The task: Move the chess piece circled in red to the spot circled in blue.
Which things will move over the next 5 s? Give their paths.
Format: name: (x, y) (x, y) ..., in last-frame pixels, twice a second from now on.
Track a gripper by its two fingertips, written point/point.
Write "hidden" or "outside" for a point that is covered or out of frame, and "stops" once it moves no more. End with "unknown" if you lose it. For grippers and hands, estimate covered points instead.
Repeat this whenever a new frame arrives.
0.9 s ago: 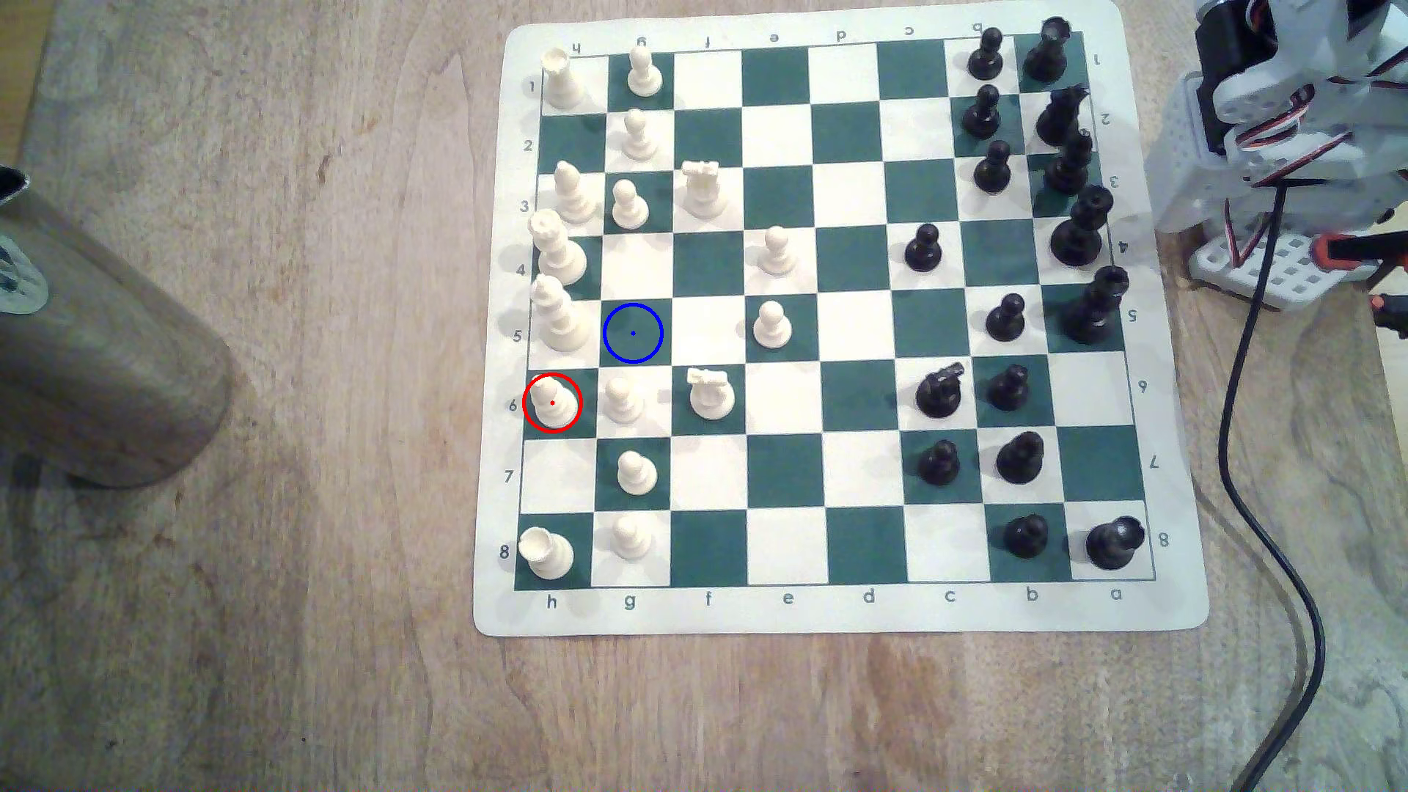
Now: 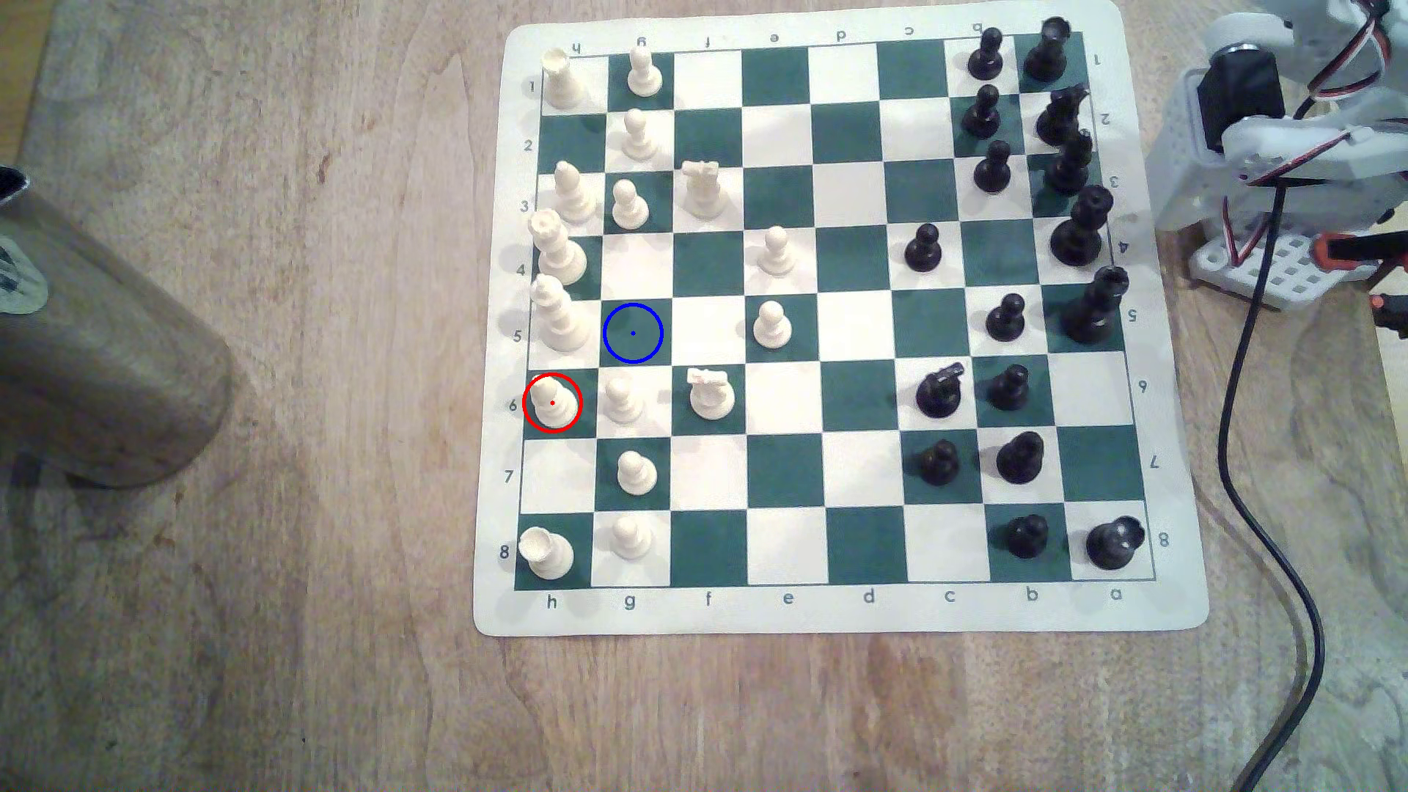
white bishop chess piece: (554, 403) (554, 403) (554, 403) (554, 403) (554, 403) (554, 403) (554, 403) (554, 403) (553, 400) (554, 389) (573, 361)
gripper: outside (792, 112)/(791, 108) (702, 296)/(696, 284) (618, 373)/(611, 352) (571, 388)/(561, 350) (569, 384)/(562, 358) (537, 395)/(529, 363) (527, 400)/(520, 371) (538, 400)/(534, 382) (510, 393)/(506, 379) (574, 372)/(569, 358)

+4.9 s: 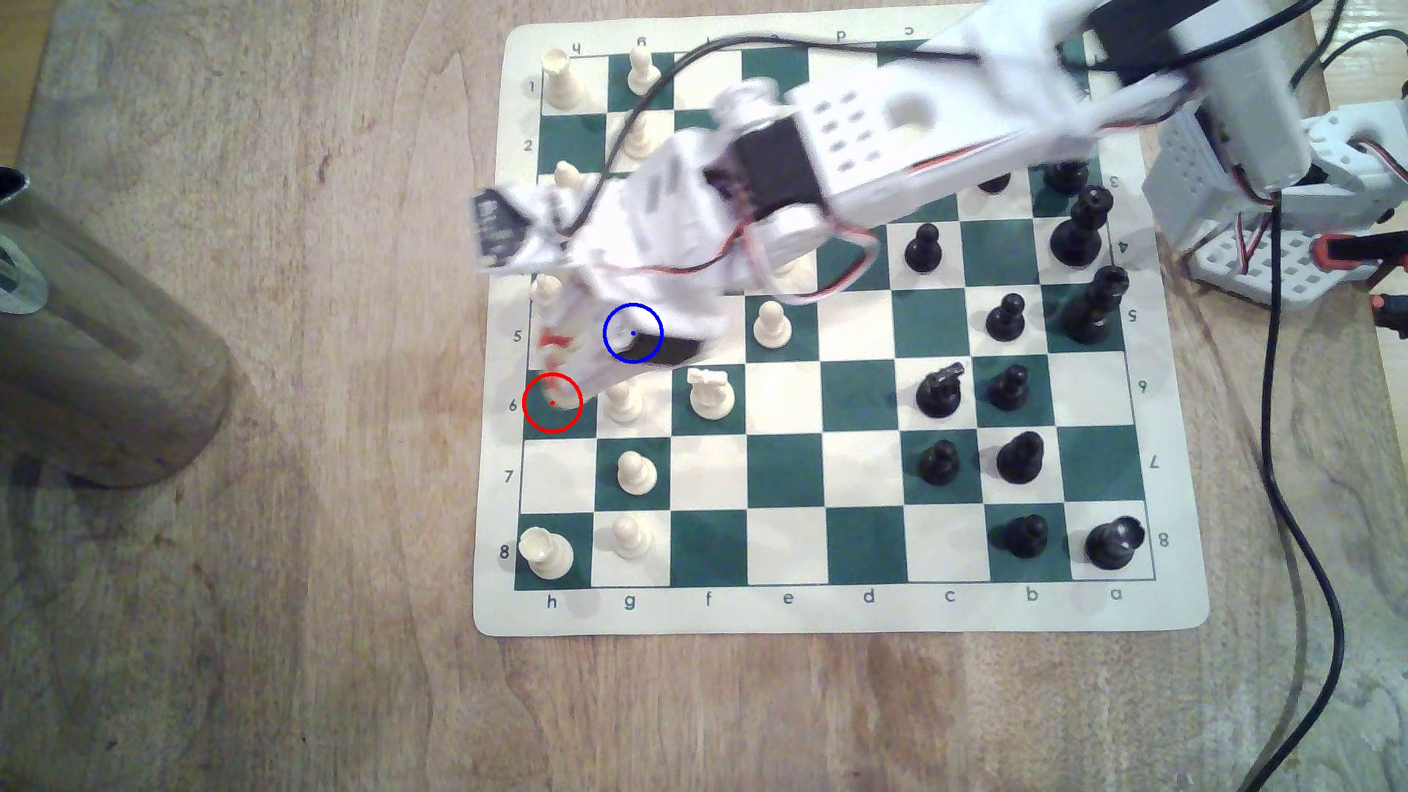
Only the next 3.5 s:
white bishop chess piece: (557, 376) (640, 299) (627, 307) (619, 314) (629, 321) stops
gripper: (552, 381)/(548, 367) (630, 297)/(627, 283) (617, 295)/(614, 282) (604, 315)/(601, 302) (612, 319)/(609, 306) (621, 323)/(618, 310) (639, 338)/(631, 308) (641, 312)/(632, 277)

